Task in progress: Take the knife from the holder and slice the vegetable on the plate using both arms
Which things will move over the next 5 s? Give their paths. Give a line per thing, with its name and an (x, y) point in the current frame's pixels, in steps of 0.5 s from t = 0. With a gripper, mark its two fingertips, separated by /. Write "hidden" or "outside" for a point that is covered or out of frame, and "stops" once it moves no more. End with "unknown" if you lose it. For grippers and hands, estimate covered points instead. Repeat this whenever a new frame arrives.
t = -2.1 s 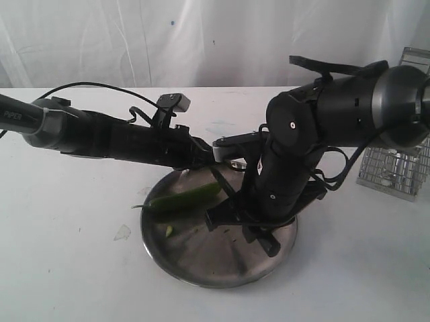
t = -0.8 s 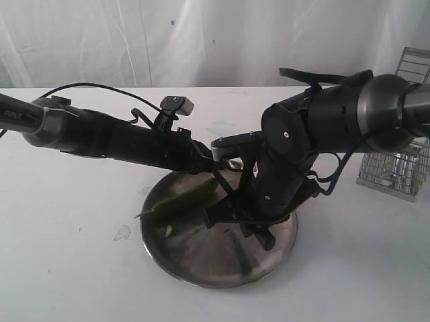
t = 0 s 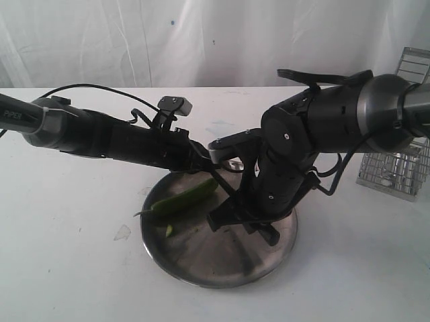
black knife: (239, 201) (239, 202) (239, 204) (240, 206) (241, 210) (243, 223) (243, 222) (241, 210) (248, 202) (264, 218) (257, 221)
green cucumber: (184, 198) (183, 198) (183, 197) (182, 195) (183, 195) (183, 208) (185, 214) stops
robot's left gripper: (221, 162)/(223, 163) (220, 162)/(222, 162) (216, 161)/(217, 161) (216, 162)/(218, 163) (216, 179)/(218, 179) (217, 181)/(218, 181) (218, 179)/(219, 179) (157, 156)/(158, 156) (142, 155)/(144, 155) (174, 142)/(175, 142) (193, 144)/(194, 145)
robot's right gripper: (249, 229)/(259, 225) (249, 230)/(260, 226) (250, 231)/(260, 227) (250, 231)/(261, 227) (252, 234)/(262, 230) (254, 253)/(264, 249) (253, 254)/(263, 249) (251, 248)/(260, 243) (255, 218)/(265, 213) (276, 245)/(286, 239) (266, 259)/(277, 255)

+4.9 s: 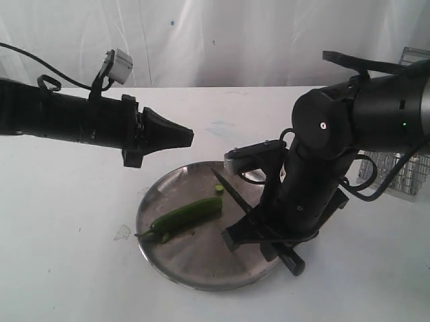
black knife: (257, 221) (254, 221) (249, 226) (244, 231) (241, 234) (241, 234) (241, 234) (241, 232) stops
robot's left gripper: (192, 139)/(193, 140) (201, 136)/(202, 137) (211, 139)/(212, 139) (211, 151)/(212, 152) (215, 161)/(215, 162) (224, 176)/(225, 176) (217, 181)/(218, 182) (216, 184)/(217, 185) (205, 200)/(206, 201) (202, 163)/(203, 164) (216, 175)/(218, 175)
robot's right gripper: (264, 256)/(274, 252) (257, 255)/(268, 253) (241, 267)/(253, 264) (244, 271)/(256, 269) (243, 272)/(255, 269) (243, 272)/(255, 269) (243, 271)/(255, 269) (241, 268)/(252, 266) (244, 260)/(255, 257) (242, 257)/(253, 254) (242, 257)/(253, 254)

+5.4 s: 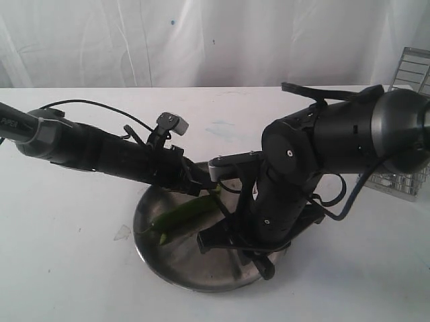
black knife: (238, 229) (239, 236) (241, 243) (241, 245) (238, 238) (244, 220) (240, 204) (232, 195) (230, 197) (227, 205) (225, 213)
green cucumber: (184, 213) (182, 218) (180, 222) (179, 225) (179, 225) (179, 225) (179, 225) (177, 227) (175, 228) (172, 230) (169, 232)
round steel plate: (212, 227) (212, 230) (212, 232) (212, 234) (212, 234) (212, 234) (212, 234) (210, 236) (207, 237) (204, 238) (201, 238)
robot's left gripper: (218, 185)/(219, 186) (206, 199)/(208, 200) (212, 195)/(213, 195) (212, 177)/(213, 178) (210, 166)/(211, 167) (183, 150)/(185, 151) (105, 198)/(107, 199) (138, 241)/(140, 242) (169, 277)/(171, 278) (175, 219)/(178, 220) (148, 143)/(151, 144)
robot's right gripper: (243, 258)/(254, 256) (243, 276)/(255, 272) (244, 280)/(256, 277) (248, 281)/(259, 278) (246, 275)/(257, 271) (254, 250)/(264, 246) (247, 239)/(255, 235) (240, 225)/(249, 221) (240, 225)/(249, 221) (244, 239)/(256, 233) (244, 238)/(257, 232)

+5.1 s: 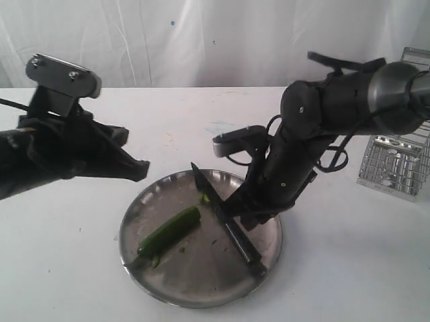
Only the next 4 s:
robot's left gripper: (123, 128)/(125, 129) outside outside outside outside outside outside stops
robot's right gripper: (244, 230)/(257, 224) (324, 55)/(324, 55) outside outside outside outside stops

